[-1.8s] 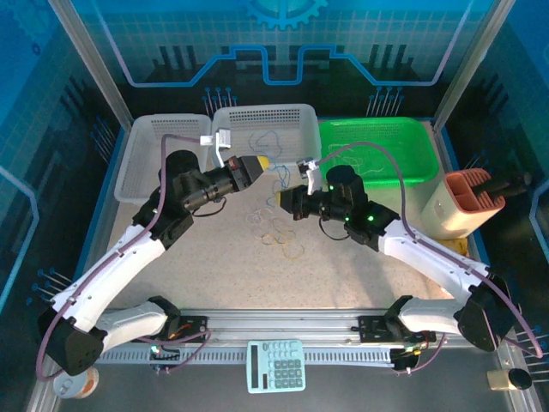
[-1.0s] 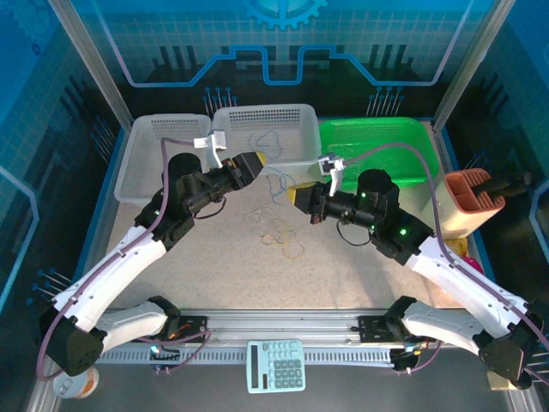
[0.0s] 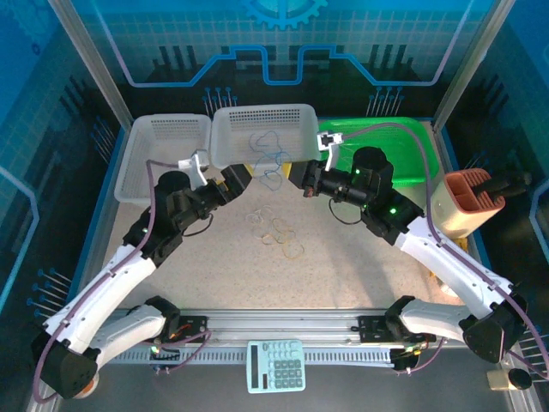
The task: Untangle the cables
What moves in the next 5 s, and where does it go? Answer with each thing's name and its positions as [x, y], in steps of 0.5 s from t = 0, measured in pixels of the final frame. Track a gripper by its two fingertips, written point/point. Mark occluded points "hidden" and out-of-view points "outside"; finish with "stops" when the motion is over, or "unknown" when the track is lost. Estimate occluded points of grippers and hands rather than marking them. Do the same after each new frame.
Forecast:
blue cable: [269, 167] [270, 164] [269, 162] [268, 161] [267, 159] [265, 158] [270, 163] [262, 152] [252, 120] [232, 116] [260, 107]
robot's left gripper: [234, 181]/[251, 169] [237, 189]/[245, 169] [246, 185]/[250, 168] [254, 183]/[258, 167] [261, 185]/[264, 171] [267, 177]/[267, 175] [229, 150]/[229, 149] [208, 90]/[208, 90] [213, 46]/[213, 46] [236, 54]/[236, 54] [244, 19]/[244, 19]
robot's right gripper: [284, 166]/[285, 166] [283, 161]/[283, 161] [281, 159]/[281, 159] [278, 159]/[278, 159] [276, 158]/[276, 158] [278, 158]/[279, 158] [302, 172]/[302, 172] [306, 209]/[306, 209] [298, 207]/[299, 207] [283, 151]/[283, 151] [296, 169]/[297, 169]

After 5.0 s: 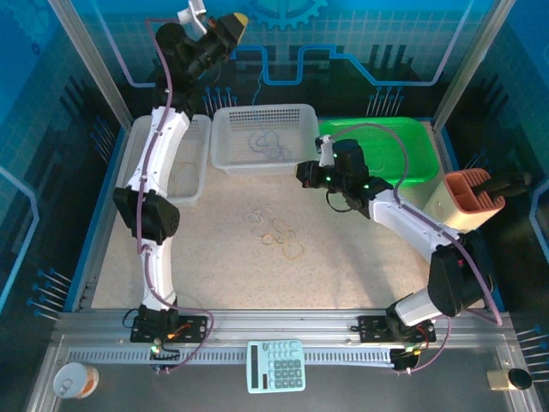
blue cable: [260, 107] [249, 110] [246, 147] [250, 149] stops
yellow cable: [283, 239] [283, 239] [283, 239] [283, 239] [283, 239] [283, 239] [283, 239] [282, 230] [279, 215] [277, 209] [277, 208]
robot's left gripper: [244, 18]/[244, 18] [252, 48]/[252, 48] [245, 120]/[260, 112] [232, 101]/[260, 96] [215, 155]/[242, 149] [214, 189]/[237, 179] [217, 187]/[239, 175] [219, 187]/[240, 175] [225, 188]/[244, 176] [235, 196]/[249, 182] [242, 195]/[251, 177]
robot's right gripper: [296, 169]/[297, 169] [302, 174]/[302, 174] [305, 184]/[313, 184] [299, 196]/[314, 195] [296, 220]/[312, 219] [290, 229]/[305, 227] [287, 238]/[295, 237] [289, 233]/[290, 232] [286, 206]/[287, 206] [286, 199]/[287, 199] [282, 199]/[282, 198]

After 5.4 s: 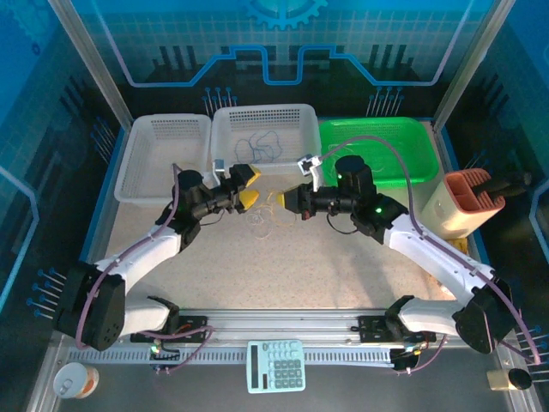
yellow cable: [274, 208] [273, 209] [273, 208] [274, 209] [252, 192] [231, 175] [230, 168] [235, 164] [241, 161] [245, 163] [256, 161]
robot's left gripper: [258, 191]/[260, 173] [272, 193]/[270, 175] [273, 199]/[271, 179] [272, 189]/[272, 187] [257, 177]/[257, 176] [226, 158]/[226, 158] [228, 155]/[228, 155] [230, 148]/[230, 148] stops
robot's right gripper: [278, 198]/[279, 197] [276, 199]/[277, 199] [276, 197]/[277, 197] [277, 199]/[277, 199] [295, 206]/[295, 206] [322, 205]/[322, 205] [297, 204]/[310, 200] [265, 195]/[279, 183] [245, 182]/[257, 171] [254, 169]/[254, 169] [261, 167]/[261, 167]

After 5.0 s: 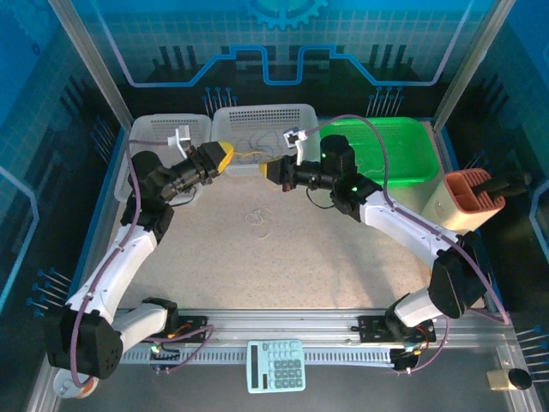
yellow cable: [256, 161] [259, 160] [260, 153] [252, 148] [246, 150] [239, 153] [228, 149] [210, 134] [192, 120] [180, 105] [178, 103]
robot's left gripper: [232, 149]/[232, 146] [221, 167]/[224, 157] [228, 176]/[233, 170] [234, 166]/[236, 162] [236, 154]/[234, 151] [241, 154]/[239, 151] [240, 148]/[240, 148] [198, 130]/[198, 130] [188, 116]/[188, 116] [159, 71]/[159, 70] [143, 71]/[143, 71]
robot's right gripper: [261, 167]/[261, 167] [266, 164]/[266, 164] [264, 156]/[265, 156] [252, 151]/[252, 151] [242, 156]/[242, 156] [235, 160]/[235, 160] [242, 164]/[242, 164] [290, 173]/[291, 173] [302, 184]/[302, 184] [287, 179]/[299, 180] [295, 189]/[310, 188]

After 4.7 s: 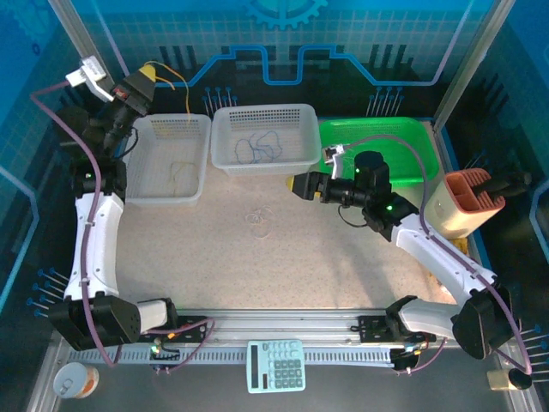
yellow cable: [178, 98] [178, 106] [166, 107] [154, 99] [141, 97] [146, 123] [174, 150] [183, 167] stops
white cable: [259, 220] [259, 220] [259, 220] [259, 220] [259, 220] [259, 220] [259, 220] [259, 219] [258, 219] [257, 218] [272, 195]
robot's left gripper: [150, 67]/[150, 67] [145, 76]/[145, 75] [142, 83]/[142, 83] [114, 46]/[114, 46] [82, 38]/[82, 38] [122, 98]/[122, 98] [143, 129]/[150, 117] [138, 128]/[153, 108] [184, 164]/[197, 148] [183, 169]/[195, 152] [198, 183]/[209, 166]
robot's right gripper: [288, 182]/[301, 183] [298, 192]/[314, 190] [299, 197]/[317, 195] [297, 199]/[315, 197] [296, 201]/[315, 199] [292, 206]/[311, 204] [285, 210]/[304, 208] [277, 211]/[295, 210] [267, 212]/[280, 209] [271, 213]/[271, 213] [279, 184]/[279, 184]

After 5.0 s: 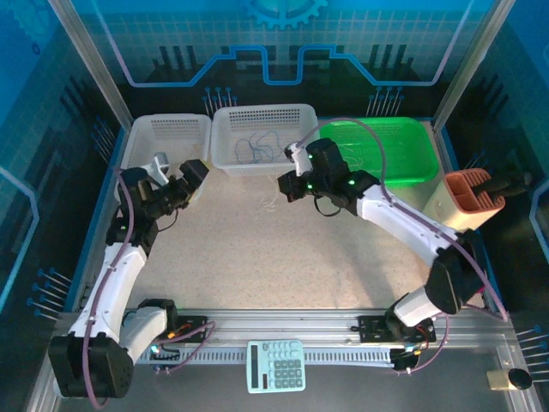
white cable: [272, 195] [278, 185] [278, 178] [279, 171] [278, 170] [279, 172] [295, 169] [312, 168] [301, 177] [286, 175] [278, 174]
robot's left gripper: [198, 183]/[209, 166] [223, 193]/[233, 177] [245, 202]/[255, 189] [253, 205]/[255, 185] [271, 206]/[270, 185] [279, 201]/[276, 182] [276, 189]/[276, 189] [266, 185]/[264, 181] [270, 168]/[277, 160] [275, 184]/[289, 191] [290, 191]/[294, 193]
robot's right gripper: [279, 183]/[279, 183] [285, 171]/[286, 170] [285, 160]/[285, 159] [284, 154]/[284, 154] [282, 152]/[282, 152] [281, 158]/[282, 157] [300, 151]/[301, 151] [324, 154]/[325, 154] [311, 160]/[312, 160] [294, 161]/[295, 161] [280, 163]/[280, 163]

